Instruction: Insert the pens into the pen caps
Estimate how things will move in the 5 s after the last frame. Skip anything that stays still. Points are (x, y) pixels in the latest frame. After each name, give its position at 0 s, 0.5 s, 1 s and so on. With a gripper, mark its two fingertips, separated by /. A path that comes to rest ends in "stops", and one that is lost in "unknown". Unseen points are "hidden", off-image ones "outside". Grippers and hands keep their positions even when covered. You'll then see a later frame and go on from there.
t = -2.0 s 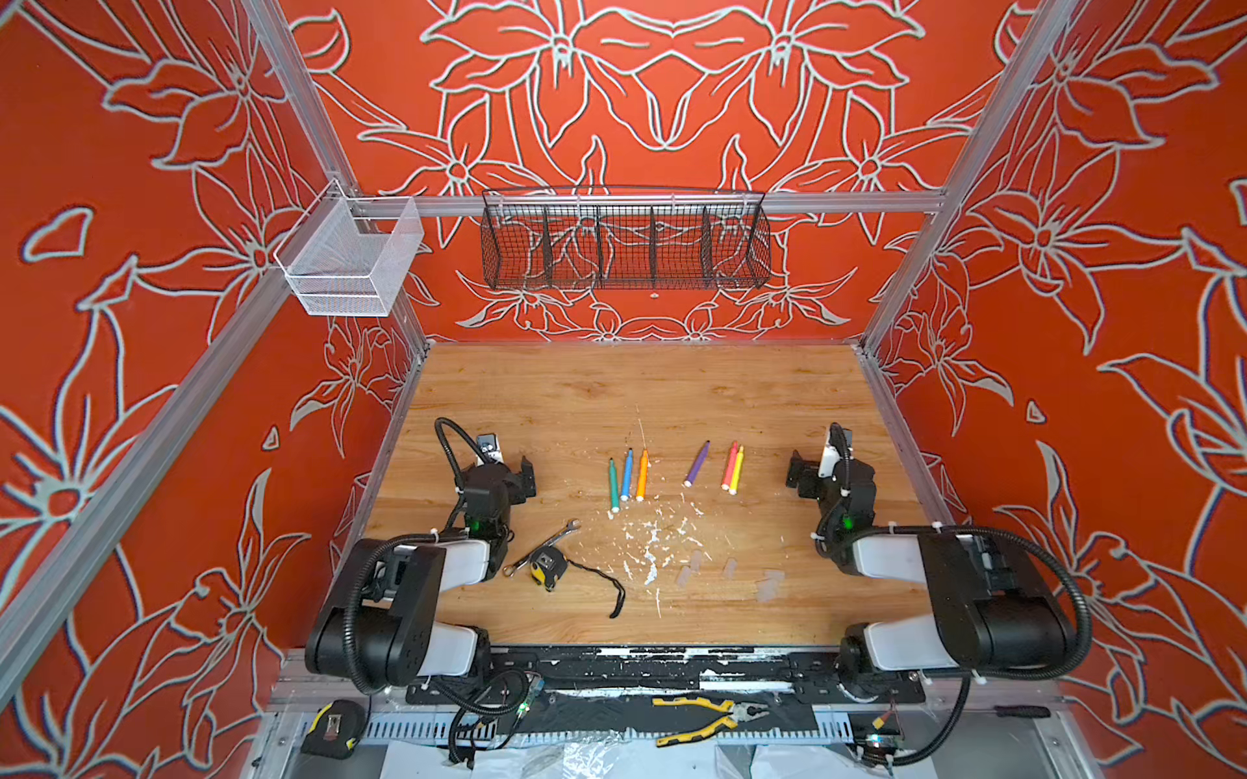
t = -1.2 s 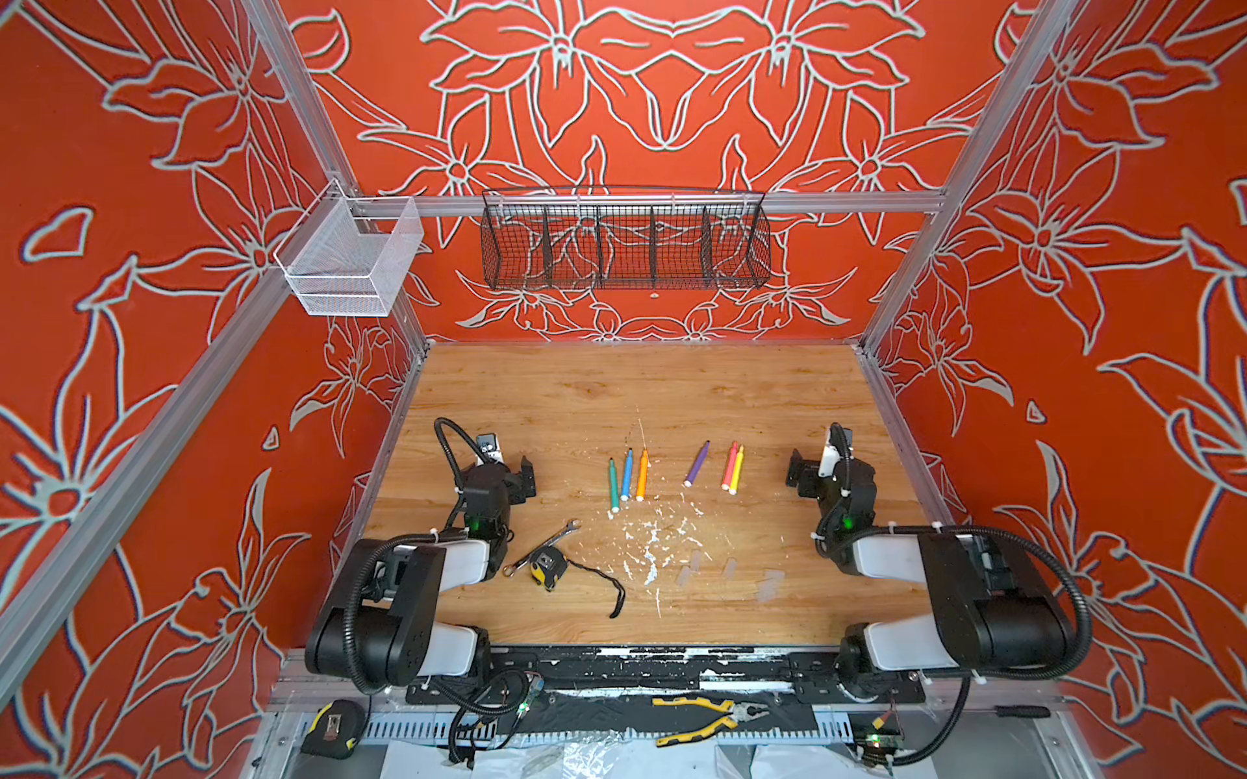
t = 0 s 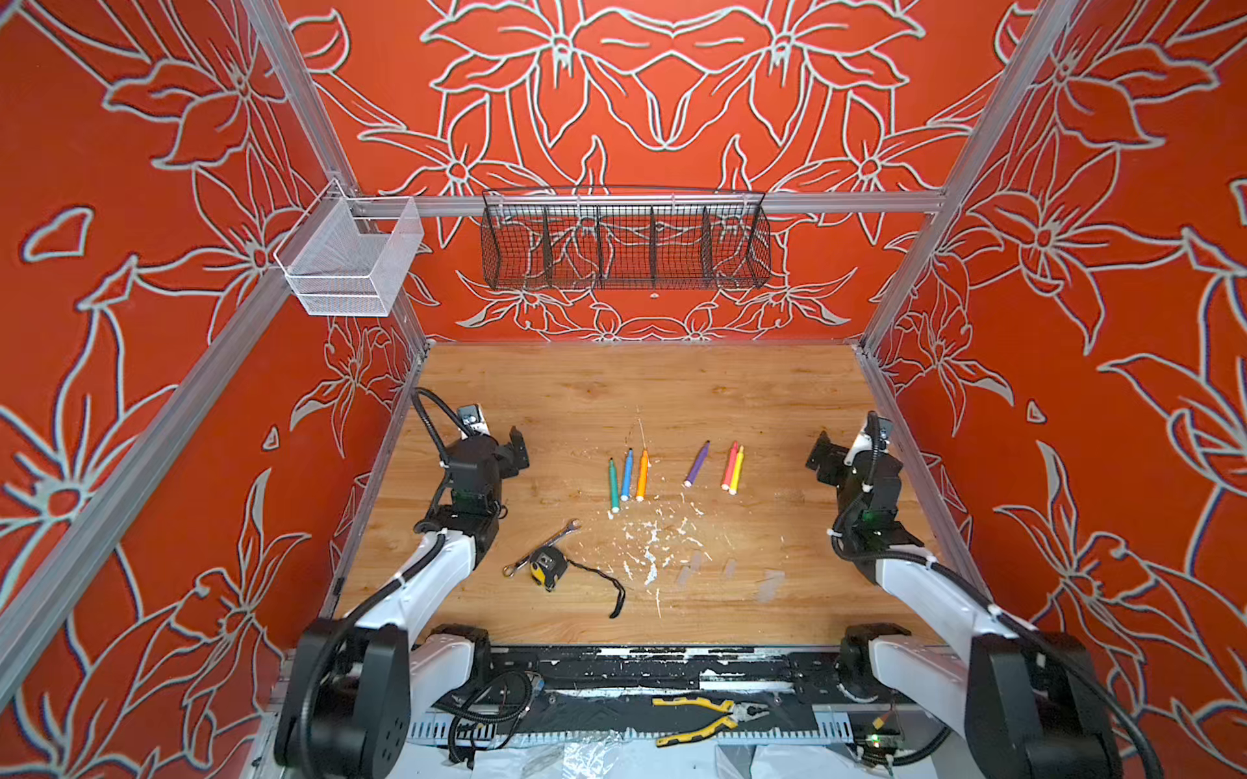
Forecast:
left gripper: (514, 427)/(522, 442) (497, 415)/(505, 425) (557, 432)/(563, 436) (672, 444)/(682, 458) (689, 465)/(705, 469) (686, 473)/(703, 477) (684, 473)/(702, 480) (687, 475)/(699, 480) (689, 474)/(698, 478) stops
right gripper: (824, 430)/(811, 458) (869, 415)/(850, 448) (832, 454)/(816, 479) (838, 460)/(818, 483) (838, 464)/(818, 489) (836, 465)/(816, 489) (834, 465)/(816, 489) (835, 464)/(816, 487) (830, 460)/(812, 484) (799, 445)/(790, 469) (761, 445)/(767, 479)

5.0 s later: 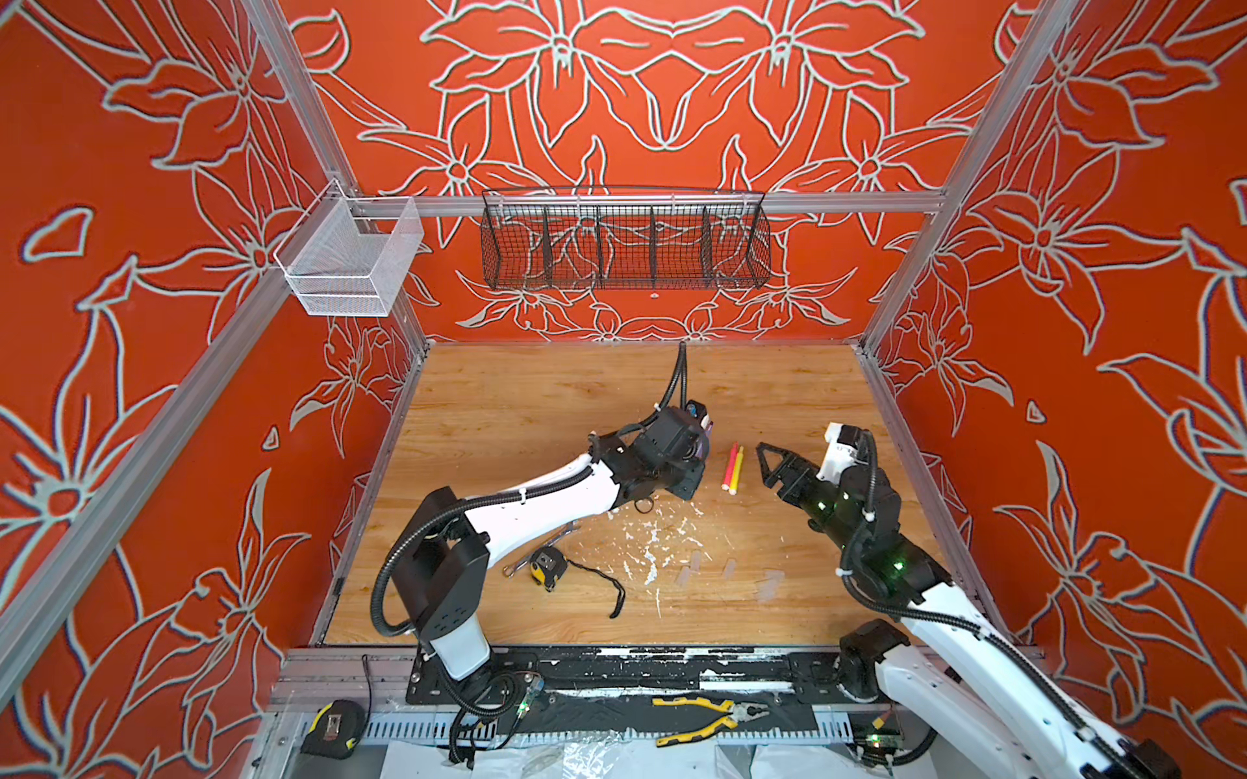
purple pen: (701, 442) (711, 455) (715, 472) (717, 475) (717, 475) (717, 473) (716, 473) (704, 466) (653, 463) (608, 473) (597, 485)
left gripper: (692, 465)/(701, 469) (697, 473)/(707, 478) (701, 488)/(711, 494) (703, 491)/(713, 497) (703, 491)/(713, 496) (704, 489)/(713, 495) (705, 488)/(714, 494) (694, 481)/(706, 487) (644, 482)/(656, 487) (601, 492)/(613, 496) (589, 504)/(602, 507)
right gripper: (758, 446)/(766, 481) (725, 453)/(740, 490) (719, 454)/(733, 485) (719, 454)/(731, 483) (721, 454)/(732, 485) (717, 459)/(725, 489) (720, 455)/(729, 487) (712, 448)/(729, 487) (689, 481)/(709, 513) (667, 517)/(684, 542) (674, 534)/(684, 560)

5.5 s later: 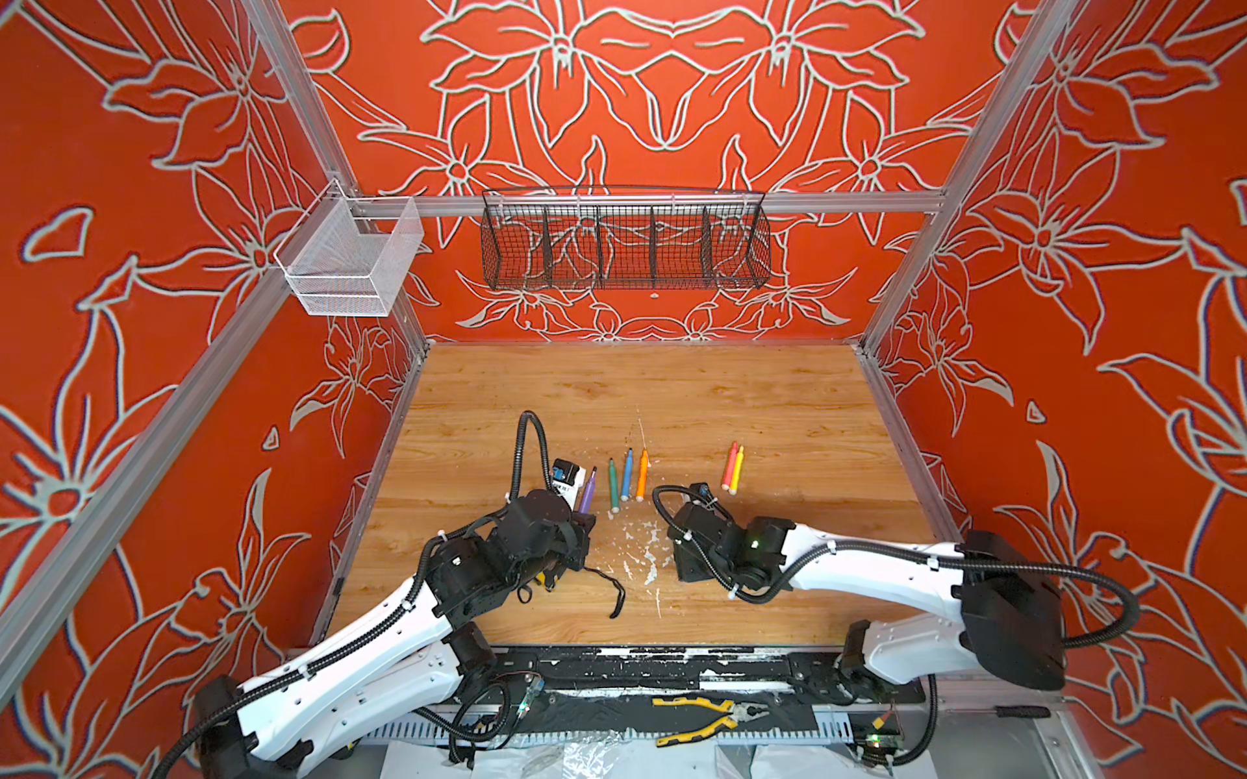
purple pen: (586, 497) (585, 496) (584, 495) (583, 495) (585, 496) (599, 499) (614, 496) (625, 494) stops
translucent pen cap: hidden hidden hidden hidden hidden hidden hidden (683, 454) (653, 438) (641, 437) (635, 439)
left gripper: (579, 514)/(592, 518) (577, 513)/(591, 517) (576, 513)/(590, 517) (575, 513)/(589, 517) (578, 515)/(591, 519) (591, 518)/(604, 525) (608, 515)/(621, 522) (621, 511)/(632, 519) stops
right gripper: (680, 551)/(684, 576) (683, 554)/(685, 576) (686, 557)/(687, 576) (688, 559)/(688, 575) (691, 559)/(691, 571) (693, 538)/(694, 548) (696, 487)/(697, 496) (684, 446)/(683, 453) (655, 430)/(653, 437) (643, 429)/(641, 435) (636, 430)/(634, 436)

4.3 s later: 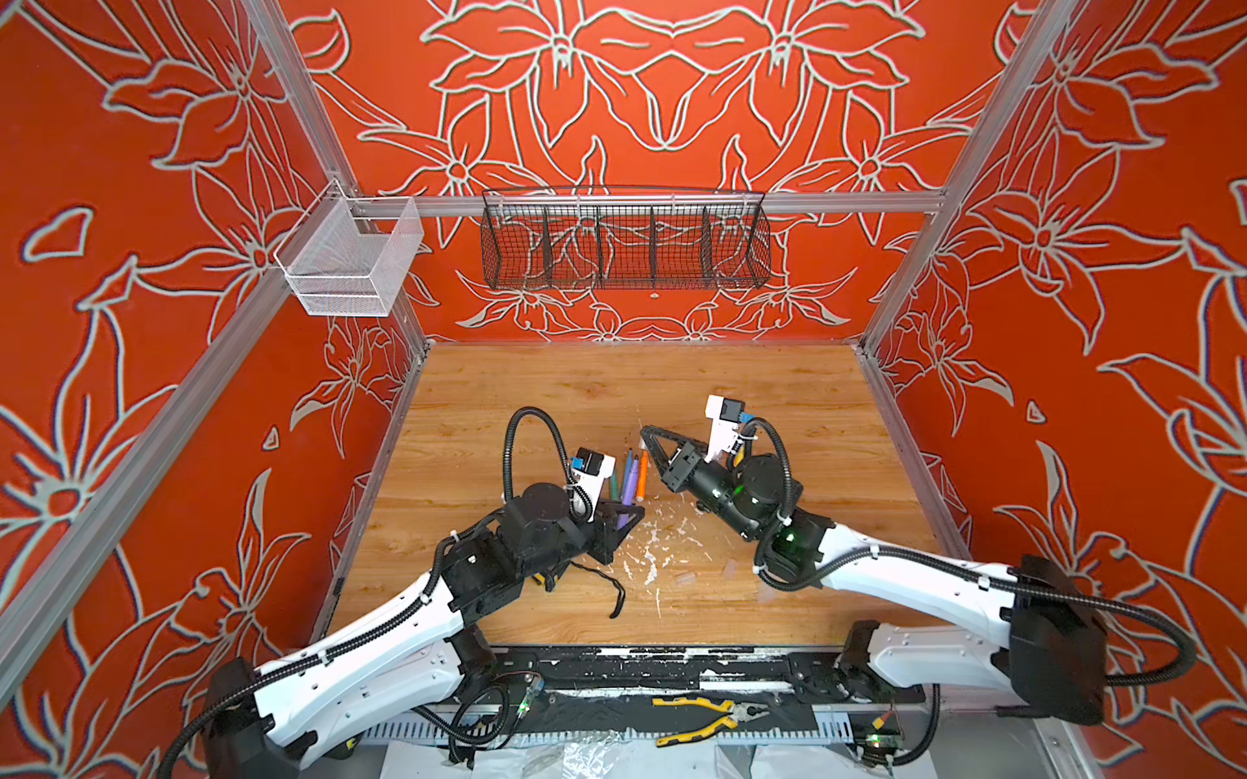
translucent pen cap: (643, 436) (637, 438) (634, 441) (635, 444) (635, 451) (641, 443) (647, 466) (651, 478) (652, 477) (653, 475) (658, 456)
right gripper: (645, 428)/(643, 434) (638, 430)/(636, 435) (634, 431)/(632, 437) (637, 434)/(634, 440) (637, 440)/(633, 446) (652, 466)/(641, 477) (668, 467)/(653, 479) (672, 466)/(658, 478) (663, 464)/(654, 475) (653, 462)/(649, 472) (660, 442)/(656, 450)

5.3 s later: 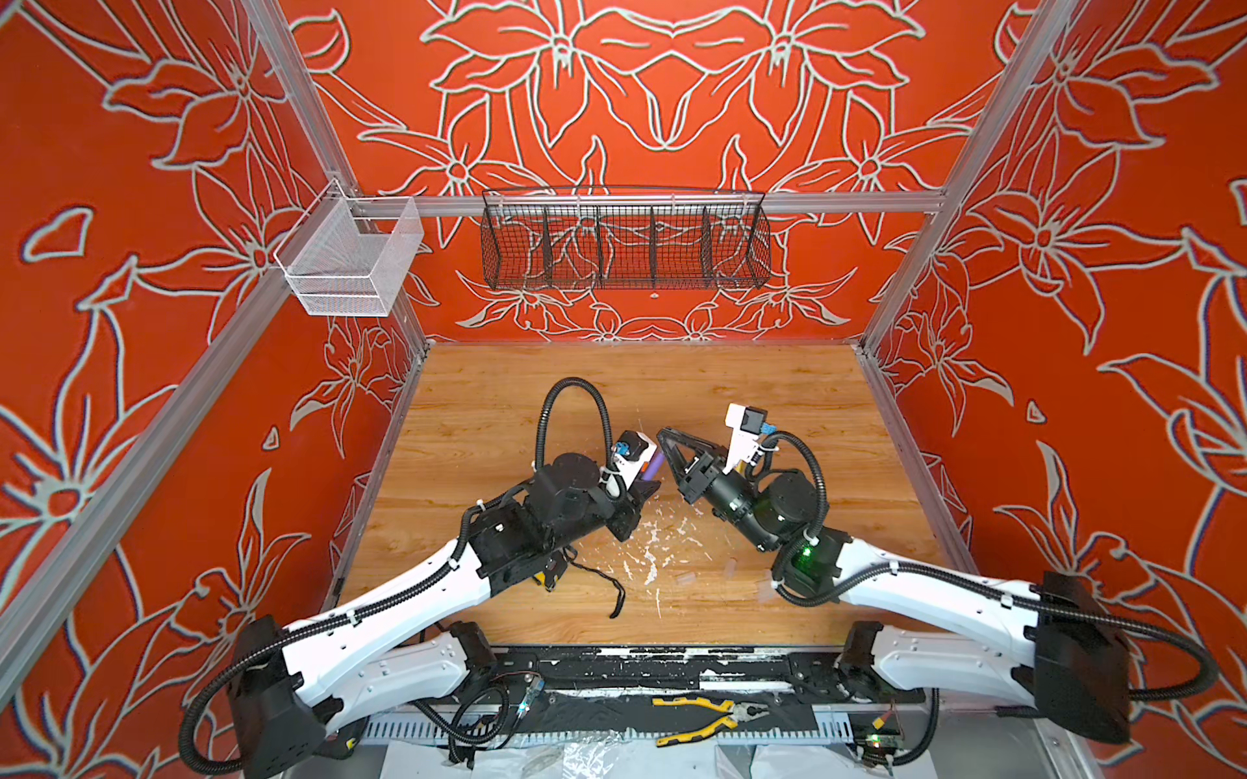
purple pen: (649, 471) (647, 461) (639, 453) (615, 452) (586, 458) hidden hidden (575, 477) (575, 477) hidden (575, 477)
translucent pen cap: (661, 446) (659, 435) (650, 429) (622, 429) (588, 432) hidden hidden hidden hidden hidden (575, 460)
left gripper: (639, 481)/(653, 487) (637, 470)/(651, 476) (628, 466)/(641, 473) (604, 469)/(616, 475) (577, 476)/(588, 480) (573, 485)/(584, 486) (572, 491)/(584, 491) (570, 488)/(588, 488) (590, 480)/(608, 482) (652, 478)/(668, 485) (701, 473)/(718, 479)
right gripper: (664, 430)/(661, 438) (662, 421)/(657, 428) (652, 440)/(648, 451) (664, 458)/(650, 470) (712, 454)/(692, 471) (759, 454)/(755, 485) (775, 472)/(772, 500) (768, 473)/(770, 502) (775, 472)/(774, 501) (803, 466)/(793, 494) (811, 475)/(796, 505)

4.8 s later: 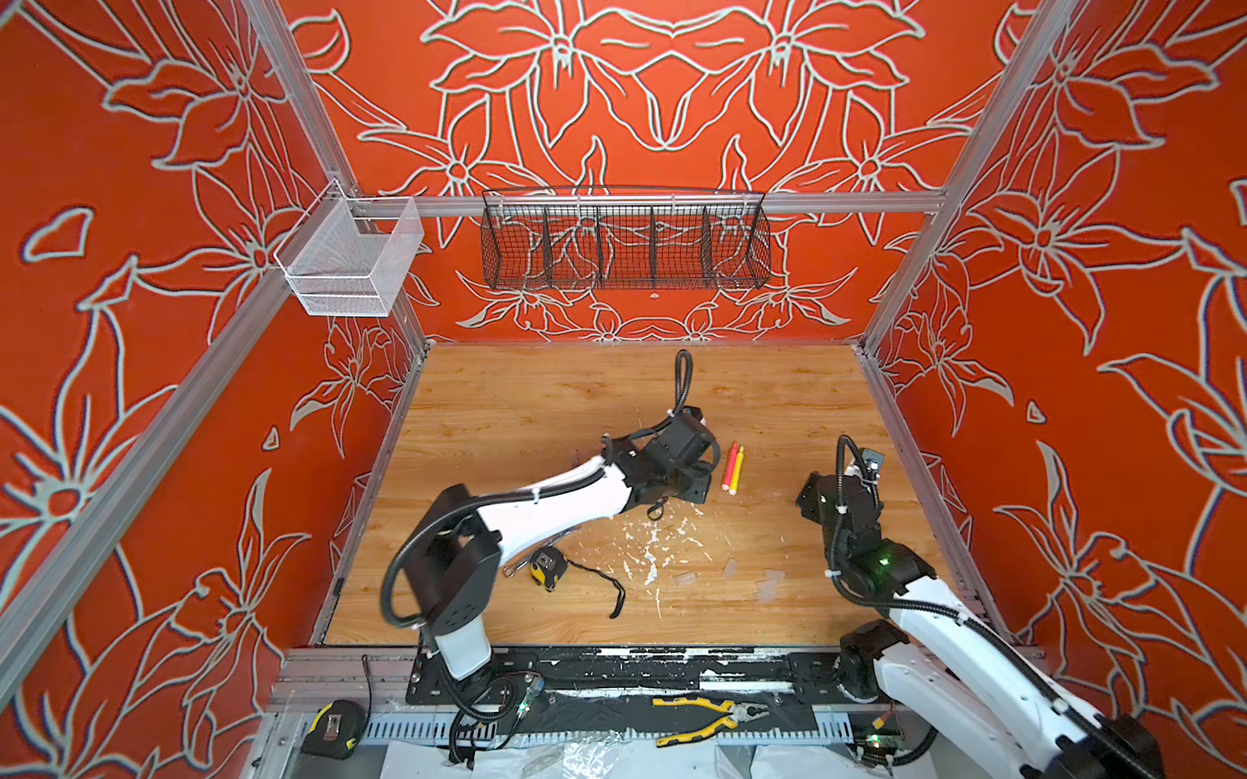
pink pen: (729, 465) (729, 465) (729, 465) (729, 465) (729, 465) hidden (709, 452) (701, 478) (701, 494) stops
left gripper: (694, 473)/(709, 479) (713, 473)/(732, 479) (720, 476)/(736, 480) (720, 477)/(731, 481) (721, 477)/(731, 481) (721, 473)/(731, 477) (700, 467)/(710, 472) (688, 493)/(698, 499) (687, 510)/(699, 516) stops
right gripper: (813, 473)/(797, 502) (810, 479)/(794, 508) (809, 481)/(793, 510) (809, 481)/(793, 510) (809, 481)/(793, 510) (811, 479)/(793, 510) (788, 473)/(788, 509) (738, 479)/(754, 516) (707, 483)/(721, 515) (701, 480)/(714, 506) (699, 483)/(705, 501)

